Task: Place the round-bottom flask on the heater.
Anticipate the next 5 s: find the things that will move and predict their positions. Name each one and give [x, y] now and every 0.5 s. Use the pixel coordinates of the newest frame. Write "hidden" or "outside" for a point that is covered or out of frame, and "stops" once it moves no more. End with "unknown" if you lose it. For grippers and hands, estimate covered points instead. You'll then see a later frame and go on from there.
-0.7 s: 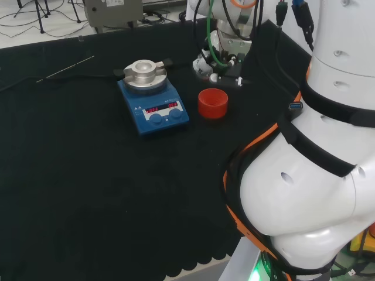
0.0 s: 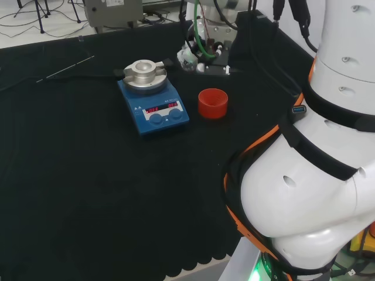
clear glass round-bottom flask: [189, 61] [171, 57] [153, 52] [141, 54] [139, 57] [141, 58] [144, 56] stops
robot's hand: [188, 55] [170, 43] [149, 40] [135, 46] [133, 50] [134, 51] [142, 47] [146, 50] [145, 52] [144, 51] [144, 49]

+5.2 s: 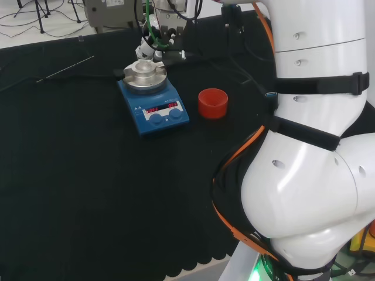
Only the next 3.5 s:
robot's hand: [144, 50] [145, 54] [144, 55] [145, 55] [146, 56] [144, 58] [135, 51] [134, 41]

